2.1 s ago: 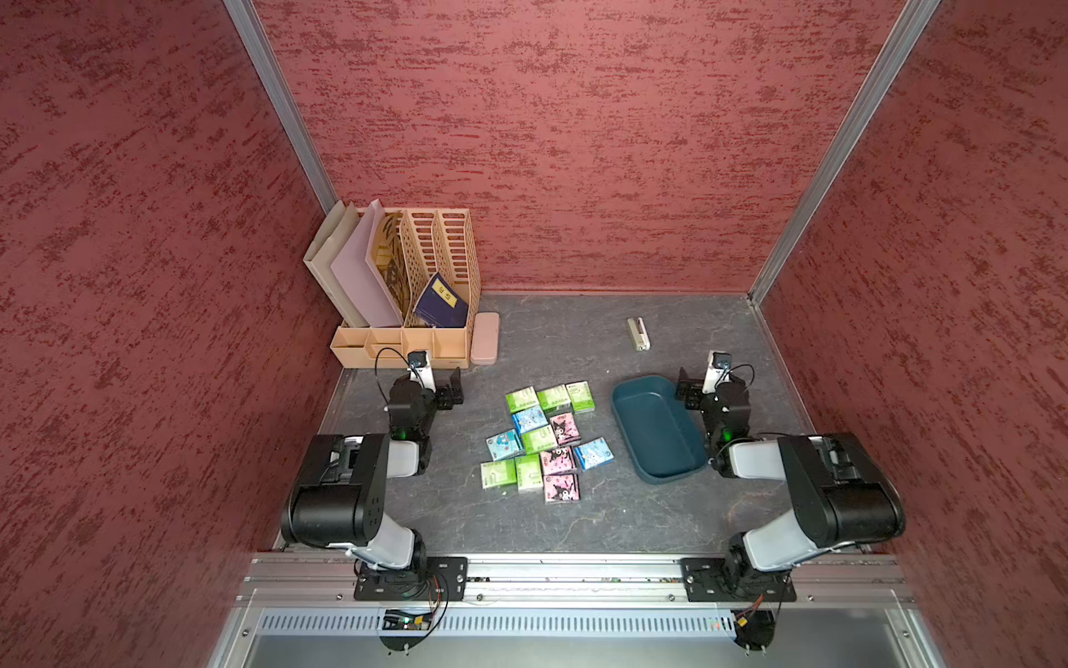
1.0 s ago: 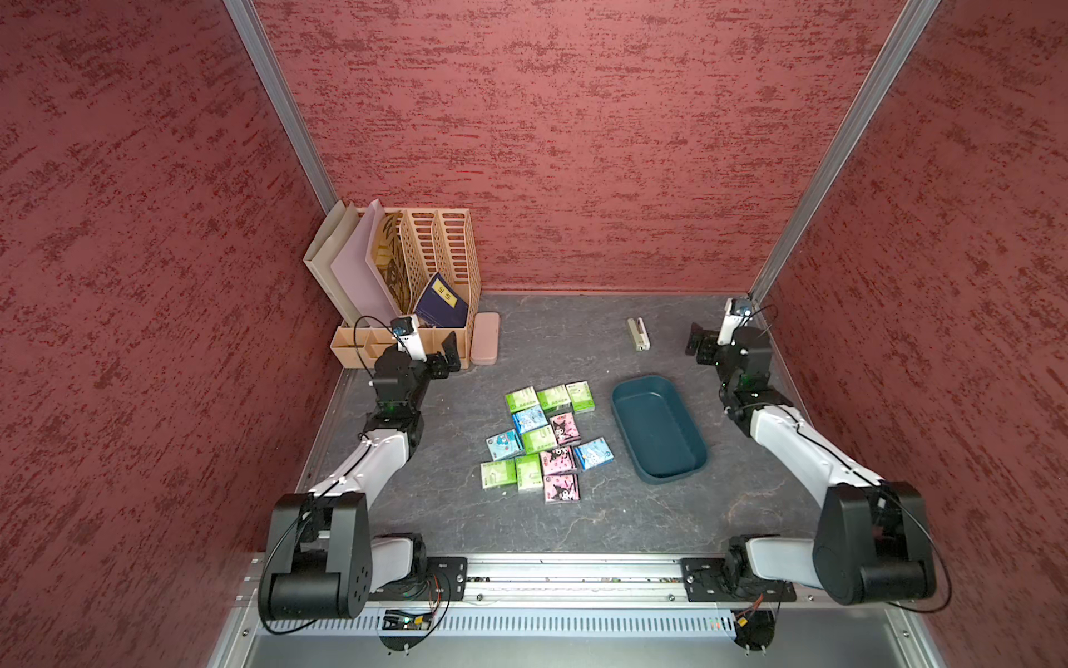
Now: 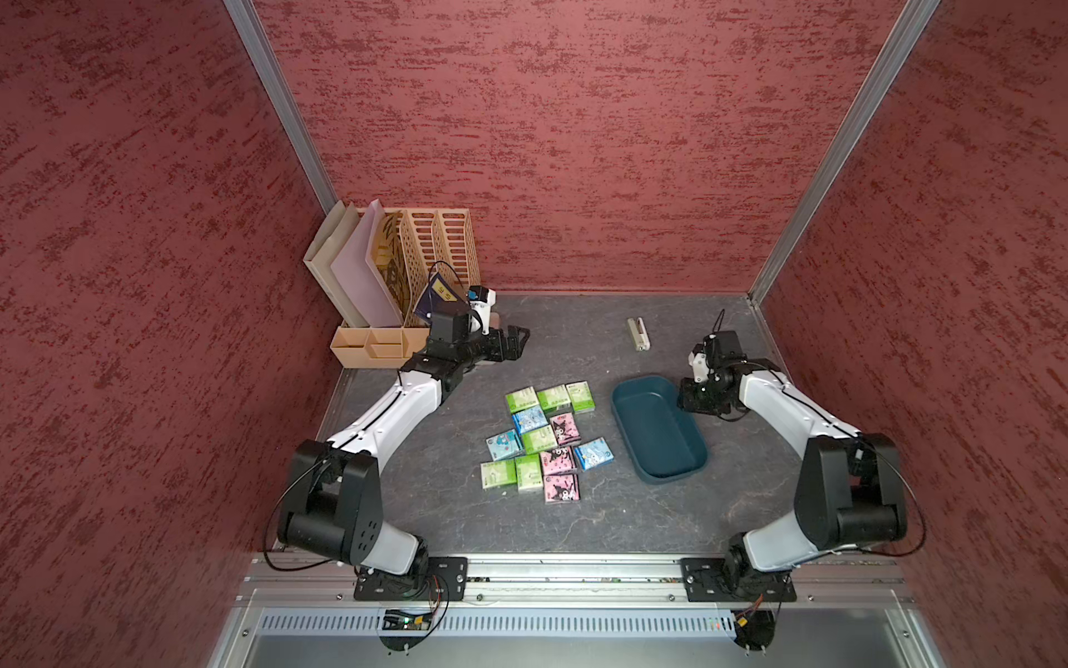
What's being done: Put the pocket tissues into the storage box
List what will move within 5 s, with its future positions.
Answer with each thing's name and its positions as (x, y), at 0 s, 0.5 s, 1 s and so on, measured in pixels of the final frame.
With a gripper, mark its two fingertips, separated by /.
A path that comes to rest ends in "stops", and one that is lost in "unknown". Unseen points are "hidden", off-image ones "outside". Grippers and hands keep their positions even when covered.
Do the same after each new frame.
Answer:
teal storage box: (659, 428) (654, 420) (643, 391) (631, 347) (591, 330) (566, 320) (558, 329) (557, 332) (557, 332) (557, 332) (573, 329)
robot's left gripper: (495, 330)/(529, 333) (496, 328)/(530, 331) (501, 329)/(534, 331) (501, 327)/(534, 327) (493, 334)/(526, 333) (492, 341)/(524, 338) (507, 356)/(537, 348) (520, 368)/(549, 353) (518, 366)/(543, 347) (524, 360)/(536, 349) (530, 353)/(531, 353)
robot's right gripper: (678, 404)/(692, 406) (680, 404)/(684, 405) (680, 400)/(682, 401) (676, 337)/(678, 337) (618, 326)/(619, 327) (596, 309)/(597, 311) (585, 331)/(595, 339) (602, 311)/(619, 319) (632, 315)/(652, 322) (636, 323)/(655, 330) (635, 326)/(654, 333)

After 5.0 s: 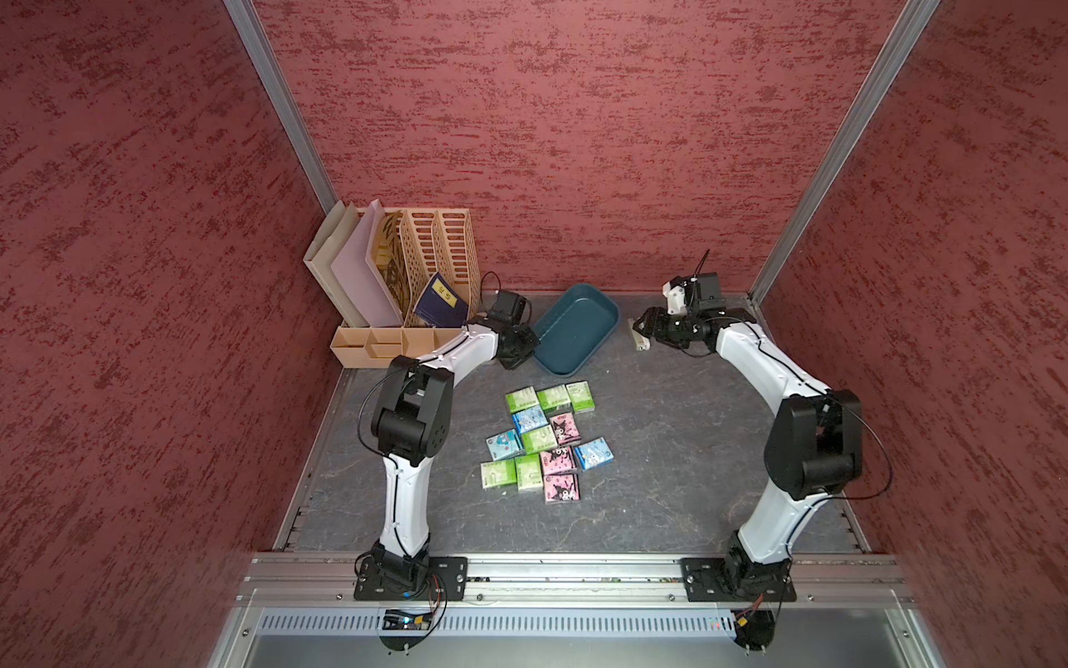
teal storage box: (574, 329) (561, 331) (547, 339) (549, 351) (553, 357) stops
robot's left gripper: (531, 353)/(531, 352) (516, 338)/(518, 338) (499, 332)/(501, 332) (505, 338)/(506, 338) (503, 344)/(518, 346) (485, 319)/(517, 317) (493, 361)/(516, 349) (495, 353)/(517, 342) (493, 353)/(516, 342) (492, 350)/(516, 340) (498, 339)/(521, 330)
robot's right gripper: (636, 326)/(654, 333) (637, 327)/(655, 334) (639, 325)/(658, 333) (643, 336)/(662, 344) (645, 347)/(665, 355) (636, 369)/(657, 375) (592, 407)/(609, 411) (586, 403)/(599, 407) (590, 408)/(592, 409) (598, 410)/(599, 410) (598, 375)/(599, 375)

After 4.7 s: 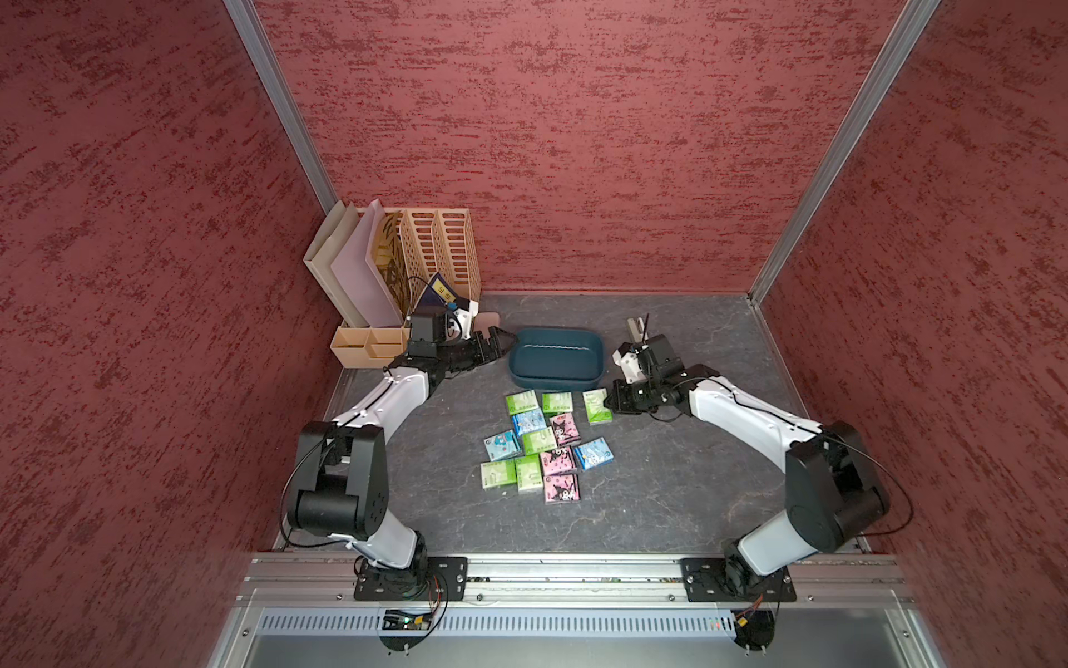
green tissue pack: (597, 406) (573, 381) (549, 356) (532, 345) (529, 350) stops
robot's left gripper: (495, 349)/(518, 339) (498, 338)/(520, 329) (490, 341)/(512, 329) (484, 347)/(507, 335) (483, 352)/(506, 339) (482, 354)/(505, 341) (483, 355)/(506, 341) (472, 367)/(500, 351) (468, 398)/(505, 404) (484, 416)/(512, 429) (488, 431)/(513, 442)
robot's right gripper: (604, 405)/(606, 405) (579, 343)/(581, 343) (558, 348)/(560, 348) (540, 342)/(541, 343) (538, 348)/(539, 349) (536, 349)/(537, 349) (532, 351)/(545, 356) (543, 312)/(564, 315) (563, 362)/(583, 361) (570, 375)/(589, 374) (574, 382)/(592, 382)

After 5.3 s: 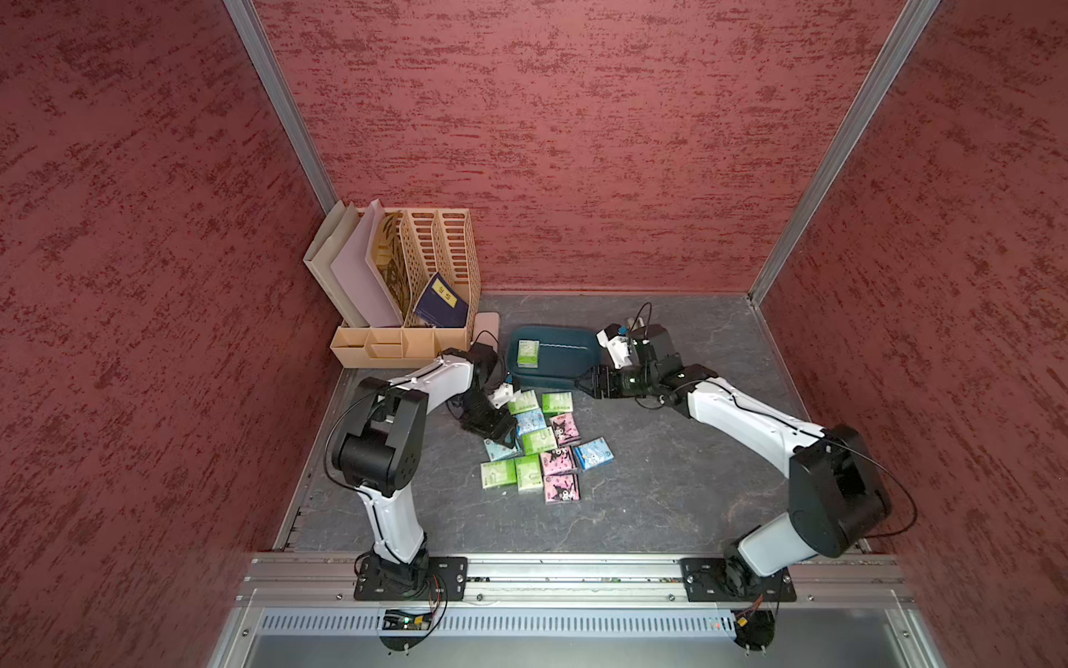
blue tissue pack: (501, 446) (498, 446) (497, 428) (519, 363) (532, 357) (533, 360) (534, 362) (540, 353) (552, 340) (552, 349) (550, 351)
robot's left gripper: (490, 437)/(513, 447) (495, 443)/(504, 446) (489, 423)/(491, 423) (515, 359)/(518, 359) (528, 357)/(530, 357) (531, 359)/(533, 359) (531, 361)/(533, 361) (511, 356)/(541, 355) (482, 349)/(514, 344) stops
robot's right gripper: (575, 383)/(592, 383) (576, 384)/(594, 384) (573, 383)/(590, 383) (544, 362)/(556, 360) (533, 367)/(544, 367) (532, 363)/(544, 363) (533, 359)/(543, 359) (537, 357)/(542, 357) (558, 331)/(562, 332) (555, 343)/(560, 344) (551, 345)/(559, 347)

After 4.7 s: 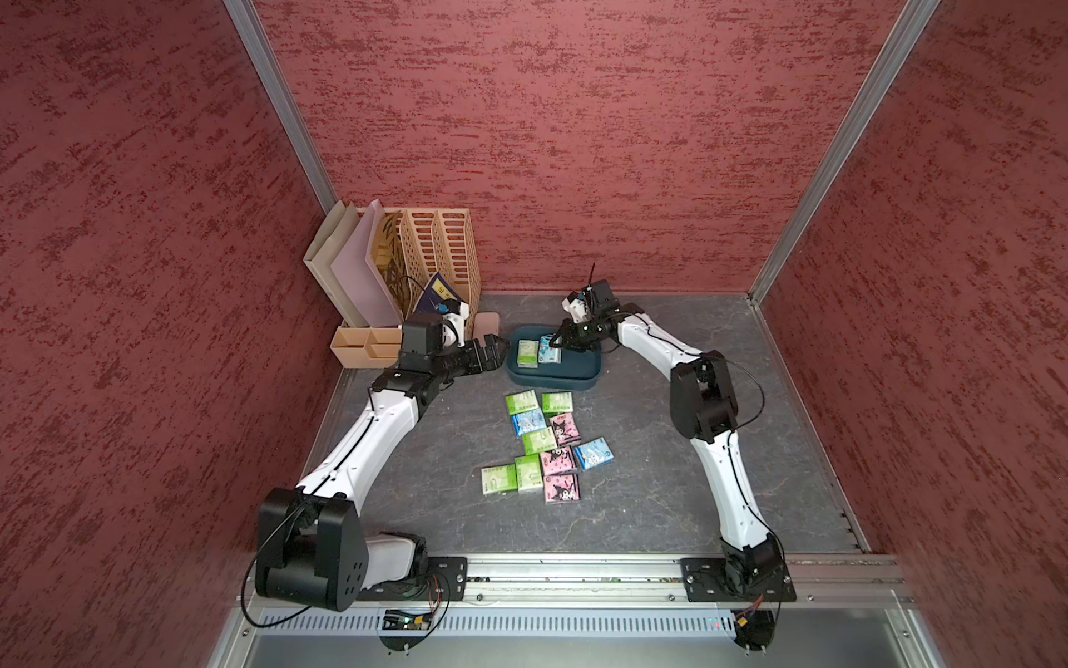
robot's left gripper: (477, 350)/(509, 344) (476, 351)/(508, 345) (473, 351)/(505, 343) (472, 350)/(504, 343) (468, 352)/(500, 344) (462, 359)/(494, 350) (462, 359)/(494, 350) (462, 359)/(494, 350) (464, 359)/(495, 350) (464, 359)/(495, 350) (468, 373)/(499, 364)
robot's right gripper: (553, 343)/(558, 344) (549, 345)/(561, 348) (559, 344)/(573, 346) (566, 346)/(575, 348) (565, 359)/(572, 360) (552, 350)/(560, 351) (554, 350)/(564, 352) (559, 349)/(570, 351) (555, 354)/(566, 356) (548, 348)/(558, 350) (548, 344)/(563, 347)

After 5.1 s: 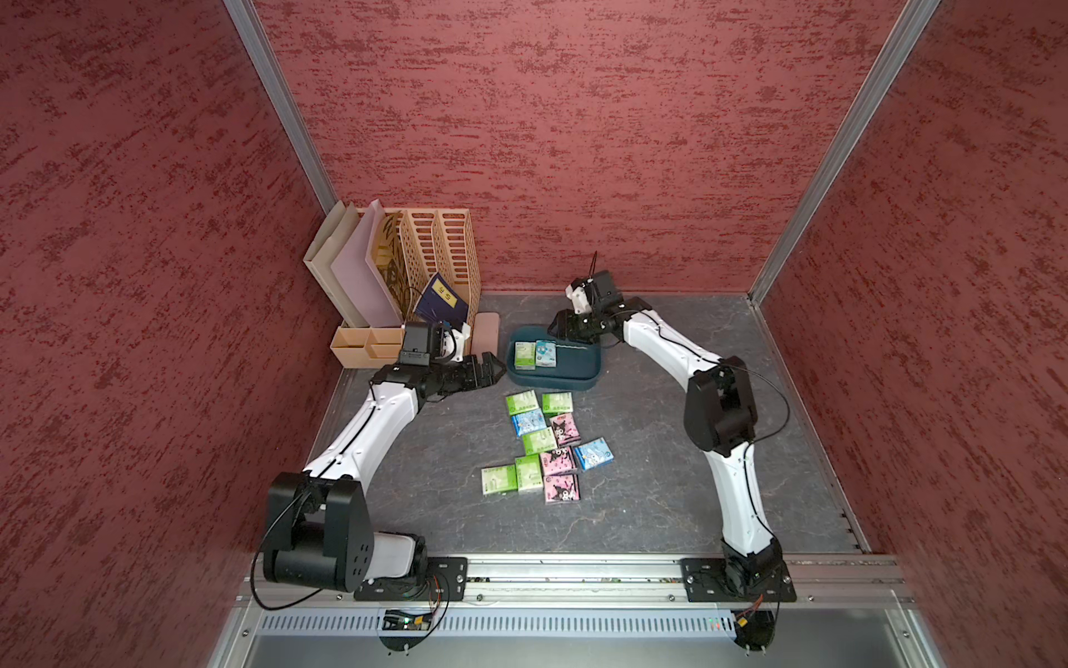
green tissue pack: (522, 402) (522, 402) (522, 402) (522, 402) (522, 402) (524, 401) (524, 381) (525, 346) (529, 328) stops
robot's left gripper: (474, 376)/(506, 369) (485, 397)/(520, 405) (479, 399)/(513, 408) (489, 394)/(518, 399) (500, 399)/(518, 401) (511, 400)/(511, 400) (506, 390)/(507, 389) (513, 357)/(513, 357) (514, 336)/(514, 336) stops
robot's right gripper: (549, 331)/(565, 334) (589, 338)/(605, 341) (589, 363)/(603, 366) (589, 361)/(603, 363) (589, 361)/(603, 363) (589, 362)/(603, 364) (587, 359)/(600, 362) (555, 344)/(568, 347) (537, 346)/(549, 350) (527, 331)/(539, 335) (528, 333)/(532, 334)

